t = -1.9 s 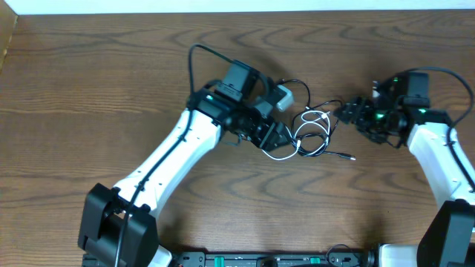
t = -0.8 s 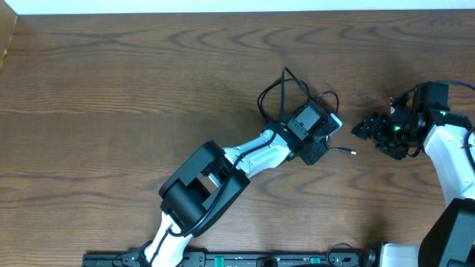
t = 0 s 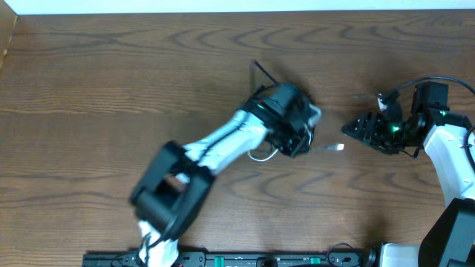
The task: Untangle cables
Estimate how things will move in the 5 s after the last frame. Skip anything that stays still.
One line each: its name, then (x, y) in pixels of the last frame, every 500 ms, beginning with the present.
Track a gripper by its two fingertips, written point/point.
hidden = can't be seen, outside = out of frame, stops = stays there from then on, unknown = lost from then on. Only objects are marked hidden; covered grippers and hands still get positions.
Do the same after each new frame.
white cable: (283, 136) (270, 128) (272, 129) (270, 124) (268, 119) (268, 117) (276, 115) (298, 119) (300, 118) (279, 124) (283, 135)
black cable: (290, 117) (282, 100) (273, 99) (271, 98) (269, 97) (268, 96) (266, 103) (278, 121) (306, 117) (309, 115) (303, 121)
robot's left gripper: (307, 151)/(308, 152) (291, 108)/(292, 108) (287, 90)/(288, 89) (284, 80)/(285, 79) (283, 79)/(284, 78) (283, 78)/(284, 77) (288, 76)/(289, 75) (292, 91)/(292, 90) (236, 72)/(236, 72) (189, 99)/(190, 99) (227, 107)/(241, 110)
robot's right gripper: (344, 129)/(360, 139) (320, 107)/(326, 109) (282, 105)/(286, 104) (280, 93)/(284, 94) (279, 91)/(284, 91) (277, 90)/(281, 91) (281, 82)/(286, 84) (311, 99)/(311, 99) (343, 111)/(343, 111) (359, 110)/(359, 110) (323, 113)/(323, 113)

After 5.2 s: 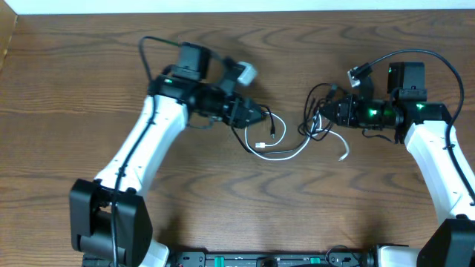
white cable: (293, 139) (294, 135) (294, 132) (298, 132) (297, 133) (287, 129) (293, 134) (284, 137) (278, 133) (262, 134) (235, 139)
black cable: (301, 122) (302, 120) (302, 117) (304, 116) (302, 117) (286, 118) (284, 127) (279, 128) (289, 123) (282, 126) (255, 136)
robot's left gripper: (256, 109)/(268, 117) (283, 100)/(298, 118) (302, 111)/(310, 120) (289, 107)/(290, 107) (265, 104)/(271, 106) (281, 105)/(291, 117) (300, 105)/(309, 119) (308, 110)/(309, 111) (261, 99)/(262, 99) (223, 104)/(225, 104) (227, 98)/(228, 98)
robot's right gripper: (320, 110)/(320, 110) (318, 102)/(318, 102) (318, 102)/(318, 102) (325, 102)/(325, 102) (321, 110)/(321, 110) (309, 103)/(309, 103) (308, 104)/(308, 104) (310, 104)/(310, 104) (345, 118)/(345, 118) (351, 125)/(358, 128) (320, 119)/(345, 125)

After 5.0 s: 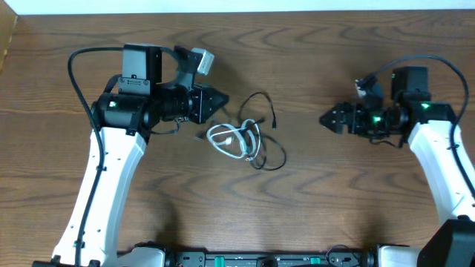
white cable: (235, 139) (244, 153) (244, 150) (243, 149) (243, 149) (242, 150) (244, 149) (246, 146) (253, 134) (256, 128) (254, 128)
black cable: (255, 136) (264, 150) (265, 145) (265, 142) (266, 142) (266, 142) (266, 139) (265, 135) (264, 123) (263, 115) (259, 115)
robot's left gripper: (227, 98)/(228, 98) (253, 102)/(253, 102) (261, 101)/(262, 101) (261, 97)/(261, 98) (260, 97)/(261, 98) (259, 98)/(259, 99) (254, 94)/(255, 94) (246, 87)/(247, 87) (244, 68)/(245, 68) (253, 53)/(253, 52) (253, 54)/(254, 53)
robot's right gripper: (320, 119)/(345, 125) (300, 114)/(328, 112) (306, 113)/(336, 111) (306, 113)/(337, 111) (306, 113)/(337, 111) (306, 113)/(337, 111) (306, 113)/(337, 111) (306, 113)/(337, 111) (296, 97)/(318, 103) (264, 110)/(277, 104) (272, 119)/(279, 118)

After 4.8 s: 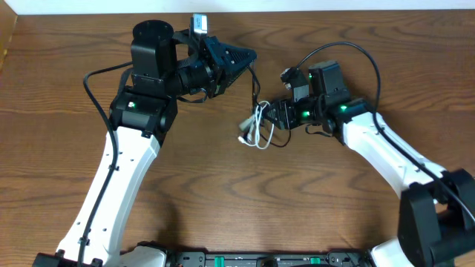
white cable: (256, 128) (251, 126) (253, 125) (268, 127) (290, 133) (304, 131) (310, 123) (318, 123) (323, 125) (321, 139) (316, 153)
black cable: (262, 115) (256, 115) (254, 114) (260, 113) (268, 122) (276, 132) (282, 137) (290, 145) (293, 151) (289, 149) (281, 143)
robot's left gripper: (254, 55)/(254, 54) (246, 52)/(247, 51) (246, 57)/(246, 56) (244, 62)/(244, 61) (201, 99)/(219, 94) (239, 102)/(260, 105) (266, 107)/(285, 111) (287, 126)/(306, 131) (307, 127)/(328, 129) (304, 121)/(306, 121) (263, 103)/(264, 103)
robot's right gripper: (264, 113)/(276, 110) (293, 124)/(297, 124) (270, 112)/(281, 112) (290, 138)/(290, 138) (318, 129)/(318, 129) (314, 114)/(314, 114) (318, 86)/(318, 86) (318, 86)/(318, 86) (318, 90)/(318, 90) (364, 96)/(364, 96) (434, 96)/(434, 96)

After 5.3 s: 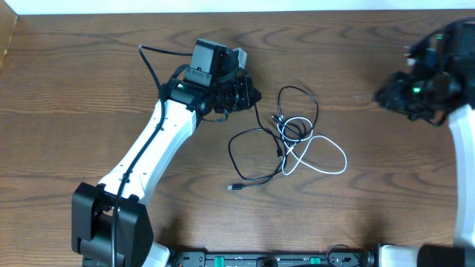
white cable: (307, 148) (307, 148) (307, 148) (307, 148) (305, 148) (300, 133) (305, 115) (309, 116) (305, 128) (301, 139) (299, 132)
black cable: (273, 139) (270, 139) (269, 138) (269, 138) (267, 138) (264, 129) (277, 110) (284, 109) (282, 122) (280, 135) (283, 125)
robot's left gripper: (259, 96)/(260, 96) (237, 105)/(250, 101) (234, 108)/(248, 103) (233, 107)/(247, 103) (233, 107)/(247, 103) (244, 101)/(258, 99) (265, 94)/(278, 94) (271, 92)/(286, 91) (273, 83)/(290, 73) (276, 90)/(287, 85) (259, 117)/(266, 115)
robot's right gripper: (368, 97)/(383, 101) (317, 114)/(334, 117) (301, 128)/(312, 129) (296, 132)/(305, 132) (294, 138)/(298, 138) (291, 126)/(291, 126) (296, 88)/(296, 88) (288, 91)/(288, 91) (283, 90)/(283, 90) (305, 93)/(305, 93) (325, 112)/(333, 114)

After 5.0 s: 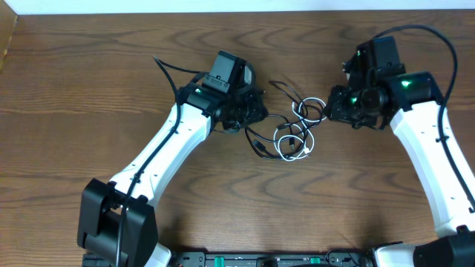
white cable: (299, 132) (298, 132) (297, 134) (294, 137) (291, 142) (293, 134) (295, 133) (295, 133) (296, 133) (298, 133) (300, 132)
black cable: (283, 125) (280, 125) (276, 125) (272, 124) (271, 126) (271, 130) (272, 131) (272, 131) (271, 130) (271, 126) (270, 124)
robot's left gripper: (259, 117)/(266, 115) (257, 119)/(268, 117) (249, 114)/(260, 113) (232, 107)/(243, 105) (238, 111)/(254, 108) (262, 103)/(277, 101) (274, 110)/(295, 108) (287, 115)/(299, 111) (287, 120)/(296, 118) (287, 118)/(297, 116) (293, 116)/(295, 116)
robot's right gripper: (325, 112)/(333, 114) (311, 117)/(321, 119) (302, 131)/(312, 132) (301, 136)/(304, 136) (303, 141)/(303, 141) (298, 109)/(298, 109) (314, 104)/(325, 105) (344, 104)/(358, 108) stops

